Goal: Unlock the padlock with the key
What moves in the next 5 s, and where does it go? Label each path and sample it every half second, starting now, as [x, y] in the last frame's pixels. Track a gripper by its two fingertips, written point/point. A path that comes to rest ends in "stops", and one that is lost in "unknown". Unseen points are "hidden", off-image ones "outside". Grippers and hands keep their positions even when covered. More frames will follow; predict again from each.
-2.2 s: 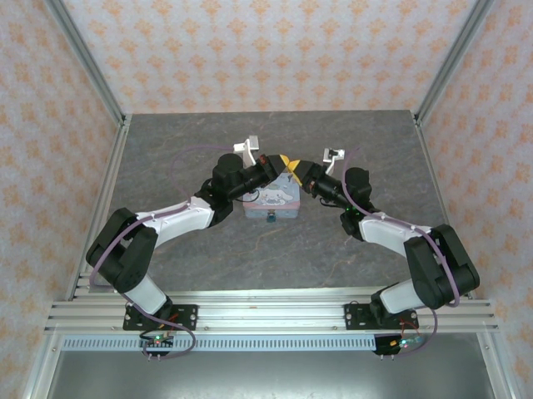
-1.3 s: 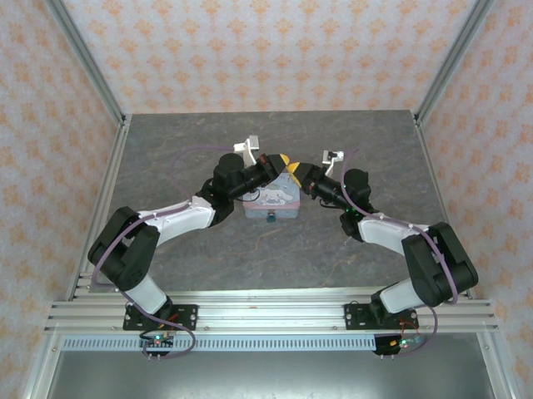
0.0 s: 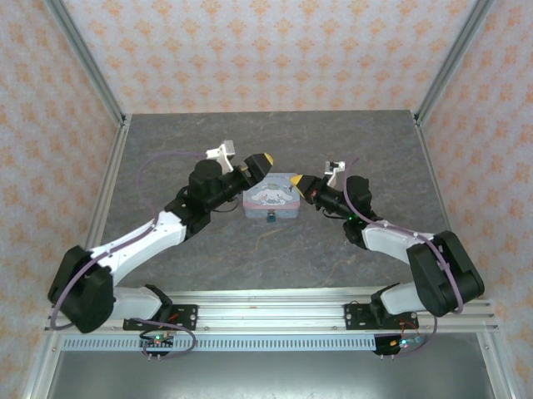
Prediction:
blue and pink cartoon tin box: [272, 195] [272, 195] [270, 192] [268, 188] [268, 185] [268, 184] stops
small teal padlock: [271, 218] [272, 218] hidden hidden hidden hidden hidden hidden hidden hidden [266, 199]
small silver keys on ring: [291, 184] [294, 199] [292, 196] [289, 194] stops
robot's left gripper: [257, 169]/[271, 159] [249, 223]/[269, 218] [259, 227]/[277, 225] [260, 209]/[277, 208] [266, 208]/[282, 207] [266, 206]/[280, 205] [270, 205]/[281, 202] [270, 206]/[279, 201] [271, 206]/[279, 201] [269, 205]/[275, 200] [268, 206]/[273, 202]
robot's right gripper: [293, 180]/[293, 180] [296, 195]/[296, 195] [296, 197]/[296, 197] [292, 191]/[292, 191] [291, 188]/[291, 188] stops

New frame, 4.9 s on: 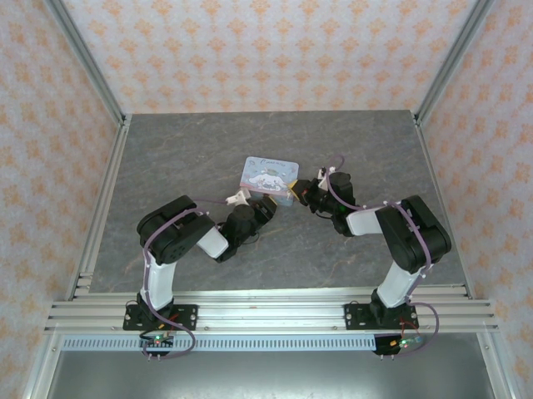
small teal padlock: [266, 199] [266, 199] [268, 199] [273, 198] [278, 196] stops
small silver keys on ring: [288, 190] [288, 190] [288, 194] [289, 202] [290, 211] [292, 211] [292, 211] [288, 209] stops
robot's left gripper: [268, 206]/[273, 201] [267, 207]/[272, 204] [269, 205]/[271, 204] [270, 204]/[271, 203] [278, 200]/[279, 200] stops
robot's right gripper: [290, 186]/[290, 186] [290, 186]/[290, 186] [290, 186]/[290, 186] [299, 196]/[299, 196] [293, 210]/[293, 210] [296, 209]/[296, 209] [296, 210]/[296, 210] [292, 207]/[292, 207] [290, 205]/[290, 205] stops

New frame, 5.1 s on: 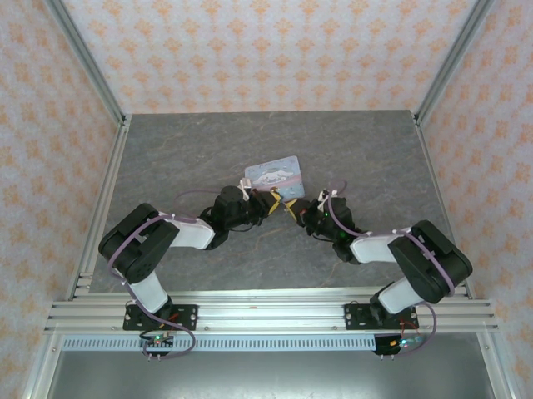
blue and pink cartoon tin box: [275, 180] [273, 189] [272, 193] [272, 193] [272, 192] [273, 192] [273, 192] [273, 192] [272, 191] [271, 188] [268, 186]

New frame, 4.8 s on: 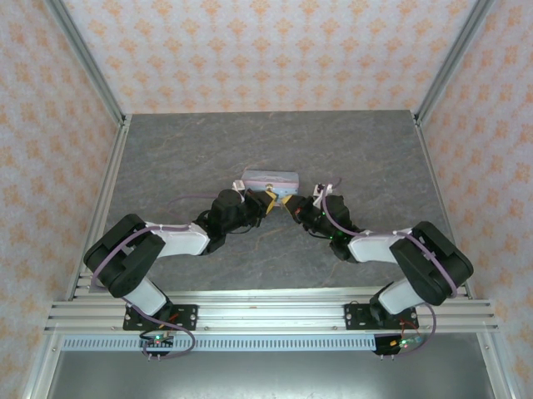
small teal padlock: [274, 195] [270, 194] [269, 194] [268, 194] [267, 195] [269, 201] [272, 207] stops
small silver keys on ring: [281, 203] [277, 201] [275, 199] [273, 199] [272, 202] [274, 208] [277, 214] [277, 215] [277, 216] [277, 217] hidden
robot's left gripper: [275, 199]/[275, 198] [271, 198]/[271, 197] [270, 197]/[271, 196] [270, 197]/[271, 197] [269, 200]/[269, 199] [269, 203]/[269, 203] [272, 212]/[273, 212] stops
robot's right gripper: [284, 200]/[284, 200] [280, 199]/[280, 199] [279, 196]/[279, 196] [276, 195]/[276, 195] [275, 198]/[275, 198] [274, 198]/[276, 205] [284, 198]/[289, 212] [294, 206]/[305, 210] [289, 220]/[303, 217] [282, 225]/[294, 220] [280, 224]/[290, 219]

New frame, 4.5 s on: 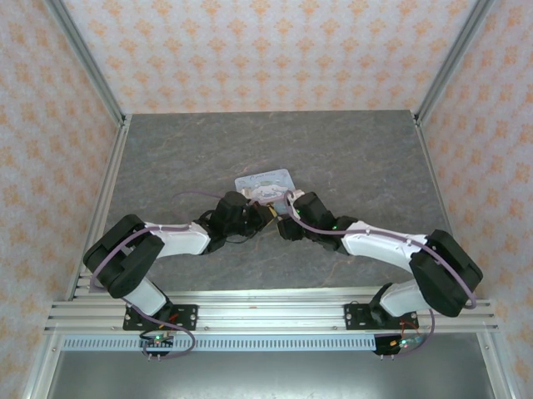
robot's right gripper: [282, 224]/[294, 220] [280, 224]/[290, 219] [278, 220]/[285, 217] [280, 221]/[280, 221] [278, 221]/[287, 218] [284, 223]/[294, 217] [281, 222]/[290, 217] [280, 221]/[287, 216] [280, 219]/[285, 217] [280, 218]/[281, 218] [276, 221]/[276, 221]

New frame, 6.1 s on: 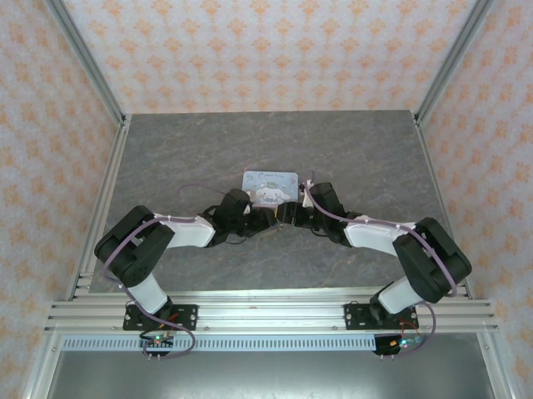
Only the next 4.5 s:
blue and pink cartoon tin box: [270, 195] [268, 192] [266, 190] [266, 190] [266, 190] [267, 189] [269, 189] [273, 192] [278, 194] [282, 195]
small teal padlock: hidden hidden [271, 217] [270, 215] [270, 214] [271, 214] [275, 214] [282, 216] [287, 215] [291, 214]
robot's left gripper: [266, 225]/[276, 220] [251, 216]/[269, 206] [239, 213]/[258, 200] [240, 215]/[258, 201] [241, 215]/[259, 201] [242, 215]/[260, 200] [240, 214]/[258, 200] [233, 205]/[254, 194] [231, 201]/[260, 196] [232, 203]/[261, 202]
robot's right gripper: [277, 212]/[289, 214] [274, 211]/[285, 213] [271, 205]/[282, 208] [275, 214]/[282, 215] [270, 218]/[276, 218] [271, 219]/[275, 219] [278, 220]/[278, 220] [284, 222]/[284, 222] [289, 222]/[289, 222] [292, 222]/[292, 222]

